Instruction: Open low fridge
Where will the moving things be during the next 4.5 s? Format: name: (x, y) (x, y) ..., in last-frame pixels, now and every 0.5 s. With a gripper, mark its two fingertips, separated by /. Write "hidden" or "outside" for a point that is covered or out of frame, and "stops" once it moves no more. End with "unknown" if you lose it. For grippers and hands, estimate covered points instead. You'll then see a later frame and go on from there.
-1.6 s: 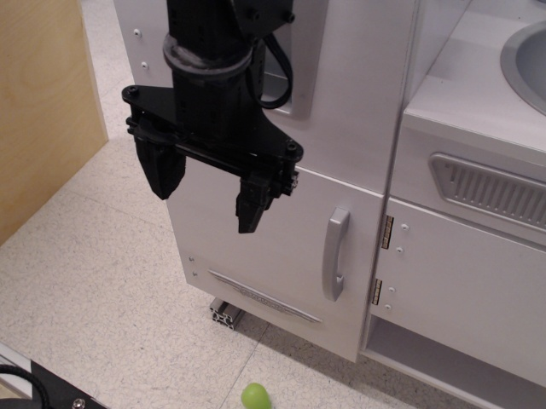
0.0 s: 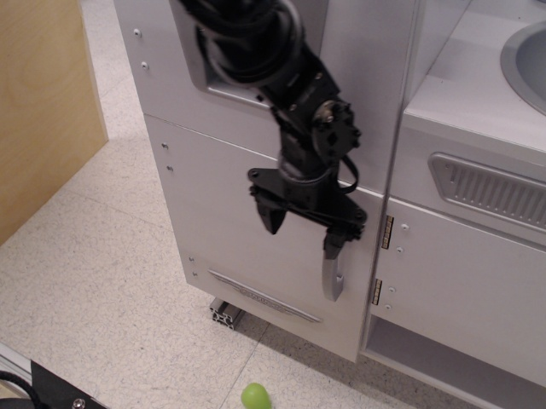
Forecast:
white fridge door with gray handle: (268, 239) (268, 239) (262, 245) (248, 258) (240, 263) (240, 263) (236, 265) (218, 273) (161, 289) (112, 288)
black robot gripper: (273, 233)/(330, 258) (301, 239)/(334, 253) (304, 254)/(322, 262) (258, 271)/(278, 281) (228, 235)/(264, 252) (276, 196)/(334, 220) (288, 232)/(348, 258) (255, 270)/(311, 300) (171, 270)/(220, 306) (105, 262)/(149, 300)

